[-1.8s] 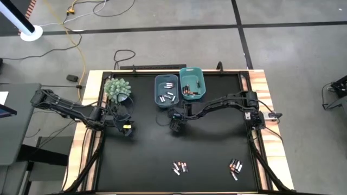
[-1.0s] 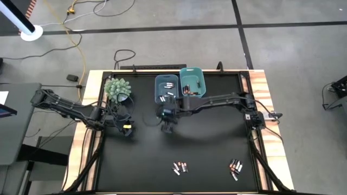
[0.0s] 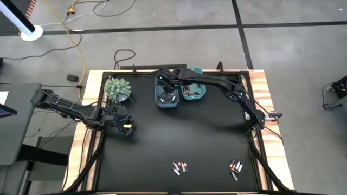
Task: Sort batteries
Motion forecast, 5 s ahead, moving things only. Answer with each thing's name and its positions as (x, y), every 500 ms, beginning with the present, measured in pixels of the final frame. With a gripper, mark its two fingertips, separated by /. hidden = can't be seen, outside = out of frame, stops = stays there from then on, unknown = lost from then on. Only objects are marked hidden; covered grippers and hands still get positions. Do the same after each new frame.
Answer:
blue plastic bin: (166, 90) (166, 90) (166, 90) (166, 90) (166, 91) (164, 98) (162, 111) (161, 116) stops
robot's right gripper: (165, 90)/(165, 89) (165, 91)/(166, 87) (167, 98)/(169, 92) (164, 110)/(164, 104) (167, 107)/(167, 104) (164, 114)/(164, 114) (161, 131)/(161, 131) (160, 135)/(160, 134) (161, 135)/(161, 133) (169, 119)/(169, 117) (184, 106)/(185, 100)

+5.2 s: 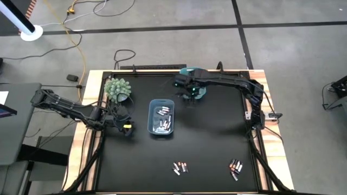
teal plastic bin: (192, 83) (192, 83) (192, 85) (192, 95) (191, 111) (190, 118) stops
robot's right gripper: (189, 103)/(190, 94) (195, 99)/(196, 91) (195, 101)/(195, 96) (191, 109)/(191, 109) (192, 133)/(192, 133) (189, 136)/(189, 136) (191, 134)/(191, 134) (191, 136)/(191, 135) (191, 137)/(191, 137) (189, 139)/(189, 135) (194, 136)/(195, 129)

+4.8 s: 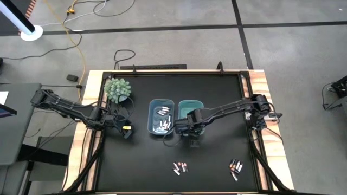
robot's left gripper: (132, 123)/(134, 126) (132, 123)/(134, 127) (136, 134)/(136, 139) (137, 135)/(137, 141) (149, 145)/(149, 151) (168, 161)/(168, 168) (174, 164)/(175, 171) (176, 168)/(175, 175) (176, 168)/(175, 174) (174, 168)/(173, 174) (177, 171)/(177, 177)
robot's right gripper: (192, 137)/(192, 131) (196, 133)/(198, 128) (218, 136)/(222, 134) (226, 153)/(230, 151) (229, 156)/(233, 154) (231, 162)/(233, 159) (232, 157)/(233, 153) (230, 160)/(230, 156) (228, 163)/(229, 159) stops

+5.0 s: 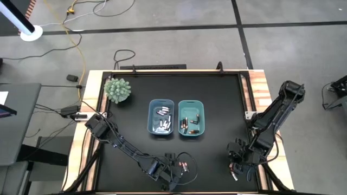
silver battery: (179, 171) (179, 172) (180, 172) (180, 173) hidden hidden hidden (182, 163) (186, 159) (189, 156) (193, 152)
copper and black battery: (182, 167) (186, 165) (189, 164) (193, 162) (198, 160) (202, 158) stops
silver battery: (184, 167) (189, 165) (194, 163) (198, 160) (203, 159) (207, 157) (211, 155) stops
copper and black battery: (187, 167) (194, 164) (201, 161) (208, 159) (210, 158) (212, 157) stops
robot's left gripper: (177, 171)/(177, 177) (178, 173)/(177, 178) (177, 175)/(177, 177) (177, 174)/(177, 177) (177, 174)/(177, 177) (177, 174)/(177, 176) (177, 167)/(177, 170) (173, 134)/(173, 136) (160, 115)/(161, 116) stops
robot's right gripper: (228, 163)/(229, 159) (228, 163)/(229, 159) (228, 163)/(229, 159) (220, 154)/(223, 152) (217, 155)/(220, 152) (217, 155)/(220, 153) (217, 155)/(220, 153) (217, 154)/(220, 152) (217, 154)/(220, 152) stops

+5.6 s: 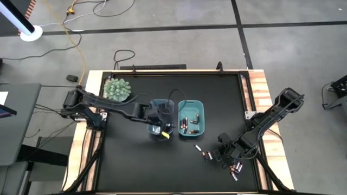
silver battery: (197, 147) (201, 143) (206, 139) (210, 136) (214, 132) hidden hidden hidden (221, 127) (215, 125) (192, 120)
robot's left gripper: (175, 120)/(175, 126) (181, 122)/(182, 127) (174, 125)/(177, 130) (168, 123)/(170, 128) (167, 123)/(170, 128) (167, 123)/(170, 128) (167, 124)/(170, 129) (166, 127)/(168, 132) (165, 129)/(167, 135) (159, 139)/(160, 144) (151, 125)/(152, 131)
robot's right gripper: (215, 153)/(218, 151) (215, 152)/(218, 150) (216, 152)/(219, 149) (226, 138)/(228, 136) (220, 130)/(225, 125) (215, 131)/(221, 124) (216, 132)/(219, 128) (216, 131)/(217, 130) (222, 133)/(223, 132) (219, 129)/(219, 128) (191, 120)/(192, 120)

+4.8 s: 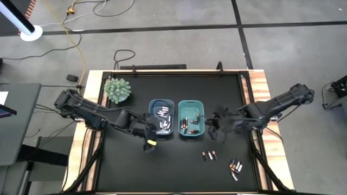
silver battery: (205, 119) (172, 121) hidden hidden (161, 119) stops
robot's left gripper: (157, 131)/(158, 137) (145, 123)/(146, 129) (141, 126)/(142, 131) (142, 126)/(142, 131) (142, 126)/(142, 131) (143, 123)/(144, 128) (166, 130)/(167, 136) (194, 147)/(194, 153) (207, 154)/(207, 161) (205, 151)/(204, 157) (208, 153)/(206, 159)
robot's right gripper: (205, 122)/(205, 122) (168, 116)/(169, 115) (162, 117)/(163, 117) (163, 119)/(164, 116) (165, 118)/(168, 113) (186, 113)/(188, 109) (221, 134)/(224, 131) (229, 150)/(231, 147) (225, 154)/(227, 151) stops

